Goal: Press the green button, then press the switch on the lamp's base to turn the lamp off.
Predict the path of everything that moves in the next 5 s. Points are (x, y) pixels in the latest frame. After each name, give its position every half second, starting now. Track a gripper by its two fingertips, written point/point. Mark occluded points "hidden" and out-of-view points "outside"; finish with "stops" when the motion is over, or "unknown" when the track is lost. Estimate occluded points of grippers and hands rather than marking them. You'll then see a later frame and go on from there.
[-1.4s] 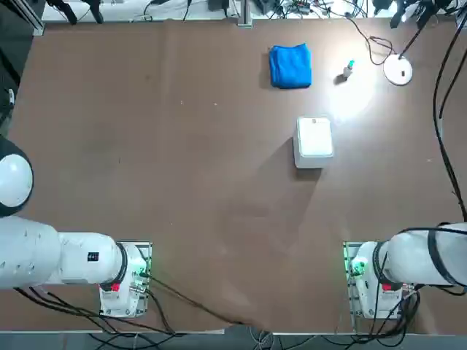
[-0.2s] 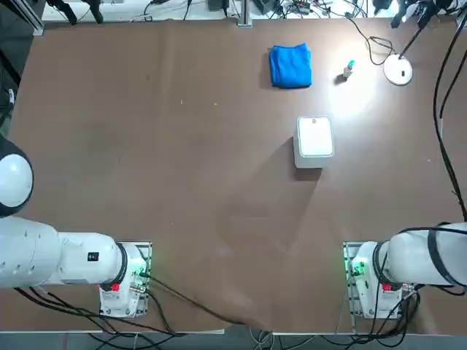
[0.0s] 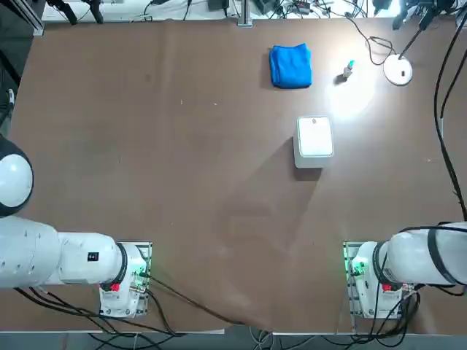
right gripper: (396, 28)/(422, 29) (385, 33)/(404, 34) (375, 38)/(385, 38) (364, 42)/(367, 43) (353, 50)/(356, 51) (351, 57)/(354, 57) (351, 60)/(354, 61) (351, 62)/(353, 62) (350, 63)/(353, 64) (350, 65)/(352, 66) (350, 59)/(353, 60)

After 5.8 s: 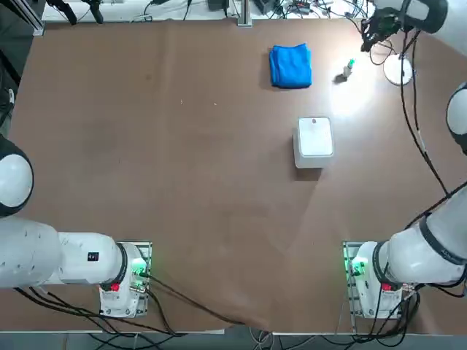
right gripper: (363, 50)/(366, 51) (387, 47)/(390, 48) (393, 57)/(396, 58) (399, 67)/(401, 68) (402, 73)/(404, 74) stops

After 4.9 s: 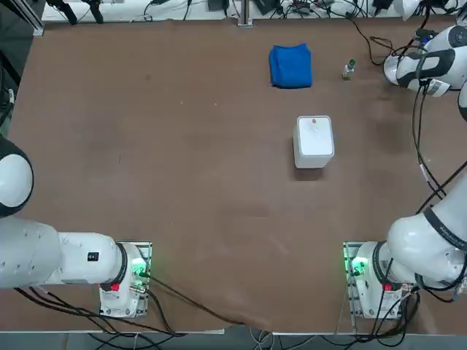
right gripper: (401, 75)/(403, 76) (401, 75)/(403, 76) (404, 77)/(406, 77) (394, 62)/(403, 63) (384, 47)/(400, 49) (374, 32)/(397, 35) (349, 42)/(372, 43) (353, 38)/(377, 36) (366, 24)/(391, 22) (375, 19)/(400, 22) (393, 29)/(420, 26)

